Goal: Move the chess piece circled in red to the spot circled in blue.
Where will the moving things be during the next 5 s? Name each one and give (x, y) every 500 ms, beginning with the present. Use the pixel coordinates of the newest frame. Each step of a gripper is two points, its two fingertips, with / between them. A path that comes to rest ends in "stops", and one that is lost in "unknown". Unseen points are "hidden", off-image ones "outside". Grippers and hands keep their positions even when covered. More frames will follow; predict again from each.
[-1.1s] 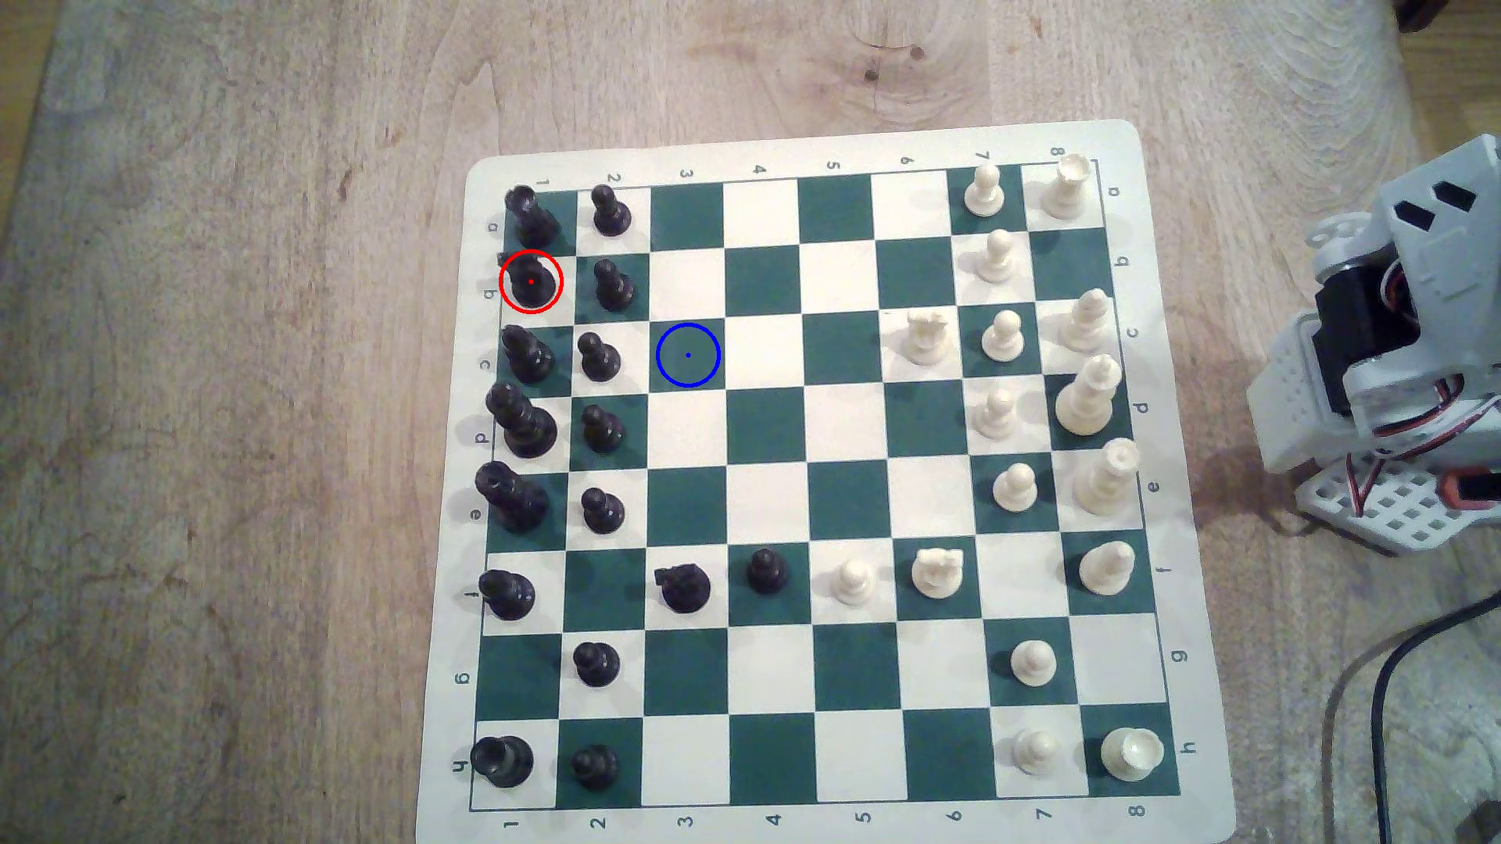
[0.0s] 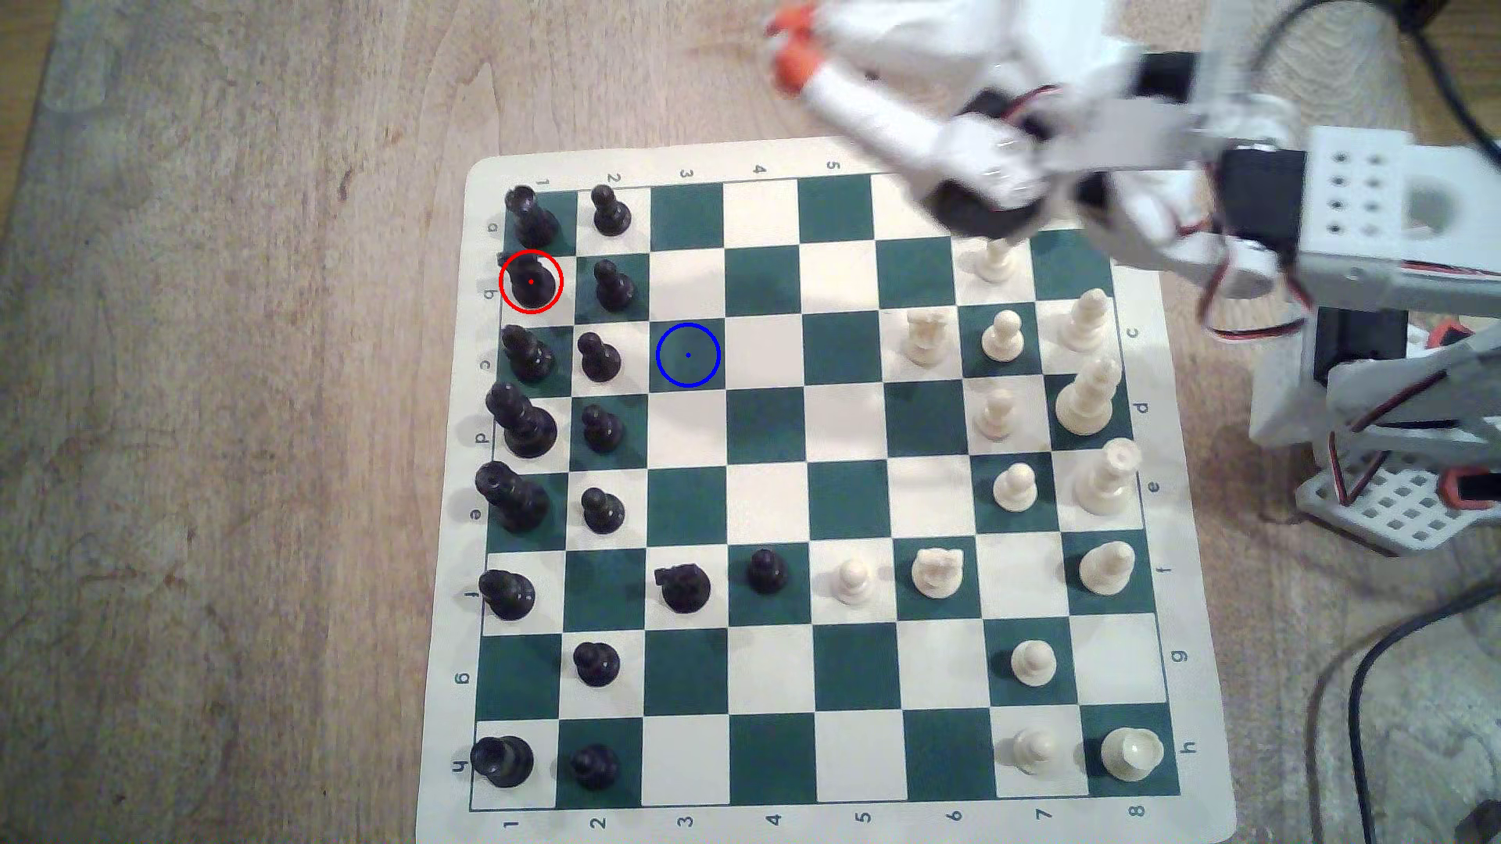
gripper: (760, 13)/(760, 13) (624, 99)/(624, 99) (596, 161)/(596, 161) (541, 189)/(540, 198) (513, 220)/(510, 238) (531, 254)/(528, 273) (524, 260)/(521, 282) (522, 263)/(519, 284) (521, 276)/(519, 284) (519, 275)/(518, 281) (495, 240)/(494, 247)

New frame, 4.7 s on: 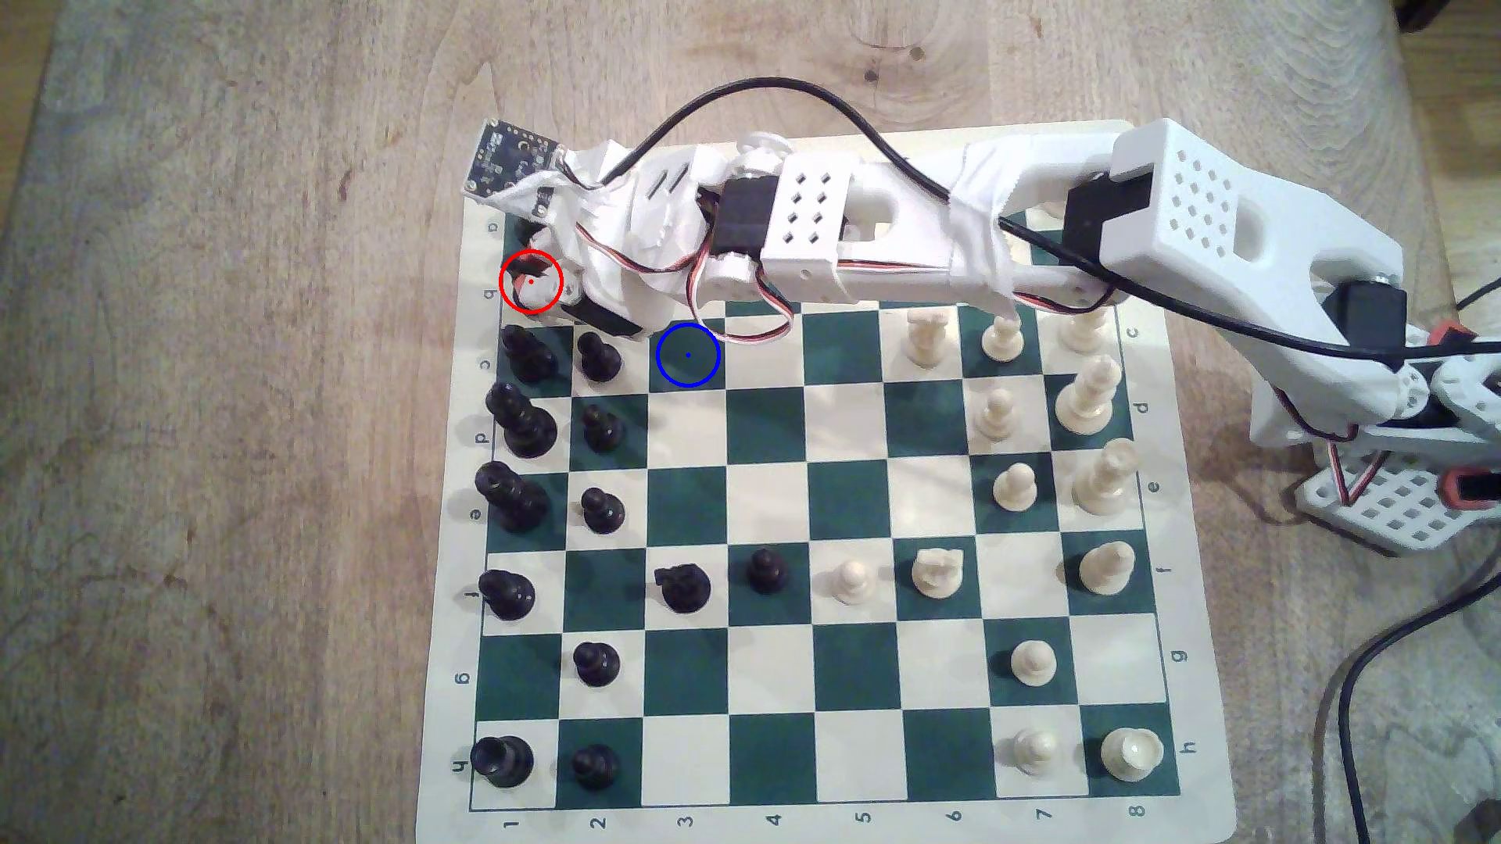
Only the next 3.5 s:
black knight: (530, 277) (562, 252) (612, 270) (674, 336) (677, 341) stops
gripper: (519, 275)/(518, 281) (489, 204)/(488, 210) (608, 269)/(607, 276) (648, 324)/(648, 331) (675, 346)/(675, 353) (676, 335)/(676, 341) (669, 334)/(669, 340) (685, 340)/(683, 381)

